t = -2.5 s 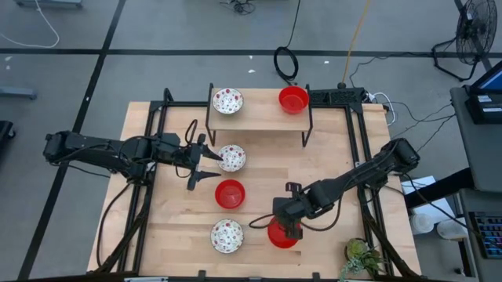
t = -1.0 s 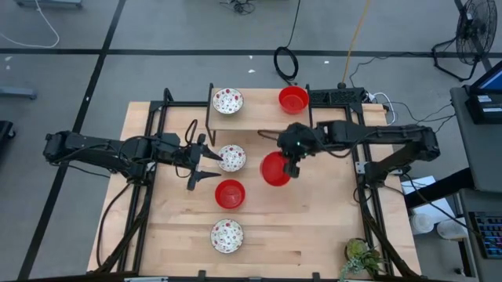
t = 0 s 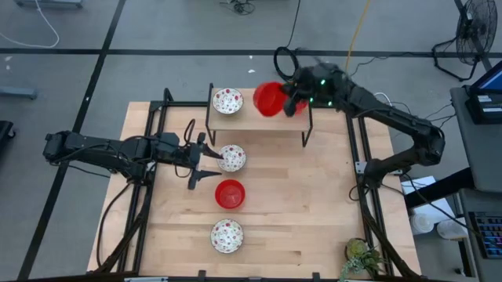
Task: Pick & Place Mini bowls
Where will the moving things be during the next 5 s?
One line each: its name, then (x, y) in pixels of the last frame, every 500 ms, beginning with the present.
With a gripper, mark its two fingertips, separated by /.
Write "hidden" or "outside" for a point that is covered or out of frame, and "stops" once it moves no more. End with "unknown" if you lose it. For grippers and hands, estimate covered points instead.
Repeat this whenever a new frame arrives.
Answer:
red bowl: (270, 99) (271, 51) (282, 52) (294, 67) (293, 89) (294, 93) (294, 94) (293, 98) stops
robot's left gripper: (225, 158)/(222, 173) (225, 148)/(225, 163) (225, 138)/(226, 153) (222, 126)/(225, 140) stops
robot's right gripper: (278, 85)/(278, 85) (283, 35)/(283, 35) (294, 37)/(294, 37) (301, 61)/(301, 61) (300, 82)/(300, 82) (301, 86)/(301, 86) (302, 86)/(302, 86) (301, 90)/(301, 90) stops

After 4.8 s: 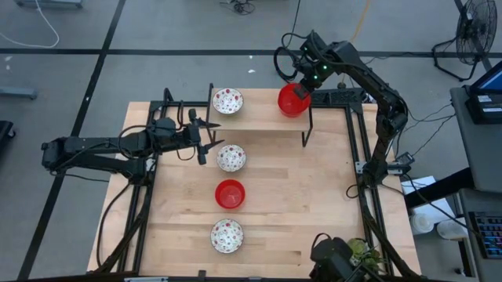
robot's right gripper: (301, 92)/(301, 92) (300, 91)/(300, 91) (299, 94)/(299, 94) (299, 98)/(299, 98) (298, 97)/(300, 94) (291, 89)/(295, 84) (278, 99)/(281, 94) (267, 114)/(269, 109) (262, 126)/(263, 120) (259, 140)/(260, 133) (258, 155)/(258, 148)

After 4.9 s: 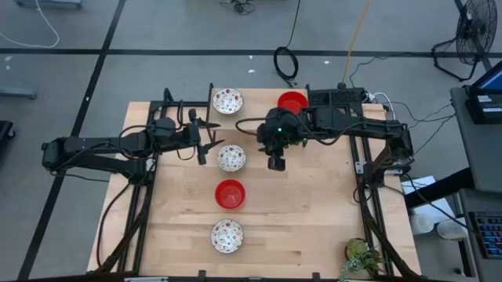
robot's left gripper: (222, 125)/(225, 139) (224, 134)/(226, 148) (217, 149)/(221, 159) (217, 155)/(225, 161) (211, 156)/(221, 161) (211, 161)/(221, 164) (216, 160)/(226, 163) (216, 159)/(226, 162) stops
robot's right gripper: (259, 150)/(259, 144) (272, 153)/(272, 146) (287, 141)/(289, 135) (291, 143)/(294, 137) stops

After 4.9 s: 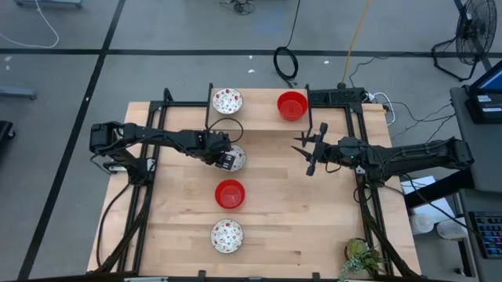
white patterned bowl: (231, 158) (232, 162) (235, 165) (241, 165) (248, 165) (255, 165) (251, 146) (240, 114) (229, 80) (221, 65) (223, 81)
robot's left gripper: (218, 160)/(223, 162) (221, 161)/(222, 161) (224, 159)/(225, 159) (231, 157)/(231, 157) (241, 156)/(242, 156) (253, 155)/(253, 155) (245, 135)/(245, 136) (231, 98)/(231, 98) (209, 64)/(209, 64) (210, 48)/(210, 48) (212, 73)/(212, 73)

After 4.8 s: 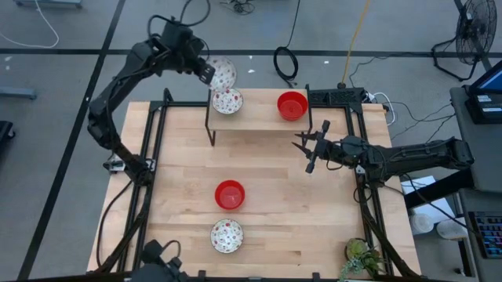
white patterned bowl: (220, 74) (227, 91) (226, 97) (225, 101) stops
robot's left gripper: (208, 65)/(208, 65) (217, 81)/(217, 81) (216, 88)/(217, 88) (215, 92)/(216, 92) (215, 91)/(216, 92) (215, 88)/(219, 92) (224, 88)/(228, 94) (243, 87)/(244, 87) (241, 90)/(241, 90) (241, 102)/(241, 104) (239, 107)/(239, 108)

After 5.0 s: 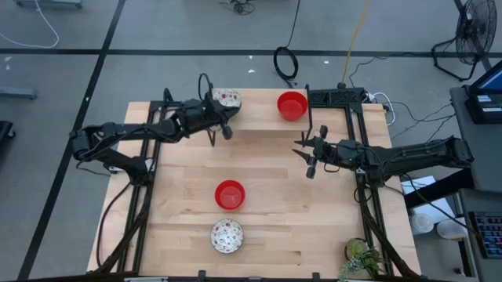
robot's left gripper: (239, 107)/(239, 108) (235, 106)/(235, 106) (229, 93)/(229, 93) (219, 83)/(219, 83) (221, 86)/(221, 86) (221, 83)/(221, 83) (219, 115)/(219, 115) (217, 176)/(218, 180) (216, 203)/(217, 214) (220, 217)/(221, 227) (215, 215)/(218, 225)

